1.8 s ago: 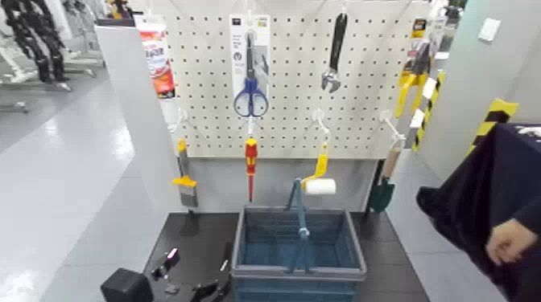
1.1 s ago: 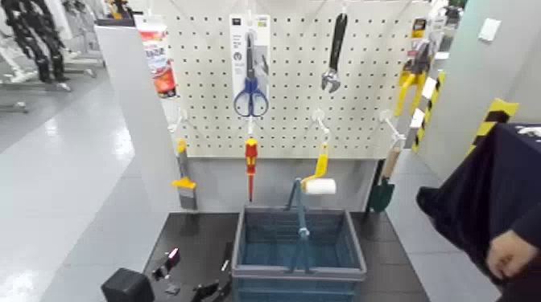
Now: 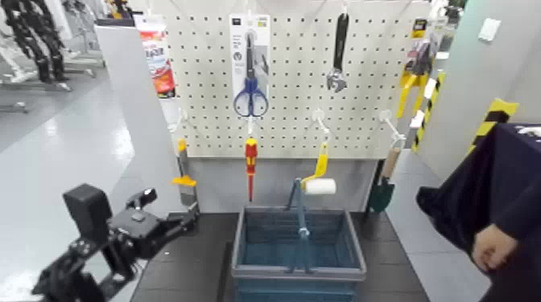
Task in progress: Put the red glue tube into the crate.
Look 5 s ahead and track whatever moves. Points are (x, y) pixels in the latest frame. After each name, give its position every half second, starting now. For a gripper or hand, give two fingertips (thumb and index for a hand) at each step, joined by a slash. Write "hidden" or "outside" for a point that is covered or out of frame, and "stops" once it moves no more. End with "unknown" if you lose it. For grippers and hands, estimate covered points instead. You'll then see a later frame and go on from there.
red and white glue tube: (160, 67) (161, 66) (161, 66) (161, 66) (160, 66) (160, 66) (158, 65) (156, 65) (154, 64) (160, 46) (170, 32)
robot's left gripper: (156, 195)/(198, 210) (141, 158)/(182, 174) (138, 132)/(176, 148) (139, 107)/(175, 125) (142, 85)/(176, 105) (150, 71)/(181, 90) (159, 69)/(184, 85) (176, 69)/(182, 73) (177, 67)/(178, 67) (179, 52)/(179, 53) (197, 29)/(197, 30)

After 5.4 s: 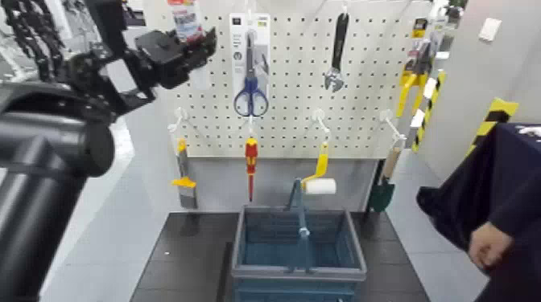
red and white glue tube: (190, 35) (226, 62) (245, 96) (257, 127) (257, 158) (253, 185) (252, 200) (274, 224) (310, 259) (321, 266) (321, 267)
person's hand: (482, 258)/(481, 267) (482, 258)/(481, 267) (482, 258)/(482, 268) (484, 259)/(483, 269) (487, 261)/(486, 270) (488, 262)/(488, 271) (488, 262)/(488, 271) (488, 261)/(488, 270) (488, 261)/(488, 270) (489, 261)/(489, 270) (493, 267)/(491, 277)
robot's left gripper: (219, 35)/(220, 36) (254, 65)/(255, 66) (272, 98)/(273, 98) (284, 130)/(285, 130) (281, 160)/(282, 160) (274, 189)/(274, 189) (272, 202)/(273, 203) (269, 206)/(275, 209) (258, 203)/(278, 216) (250, 200)/(276, 218) (226, 198)/(262, 215)

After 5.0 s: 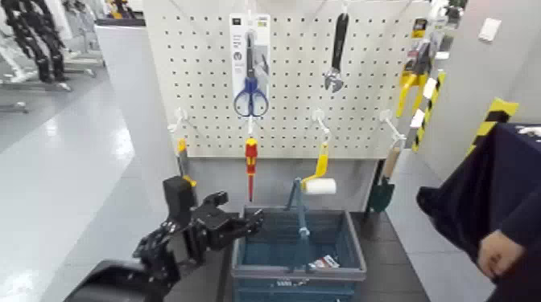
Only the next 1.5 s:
red and white glue tube: (321, 267) (321, 267) (317, 263) (312, 259)
person's hand: (493, 267)/(491, 277) (440, 230)/(431, 236) (388, 239)/(385, 246) (335, 248)/(339, 255)
robot's left gripper: (226, 198)/(262, 215) (196, 221)/(241, 237) (188, 257)/(238, 267) (187, 257)/(237, 268)

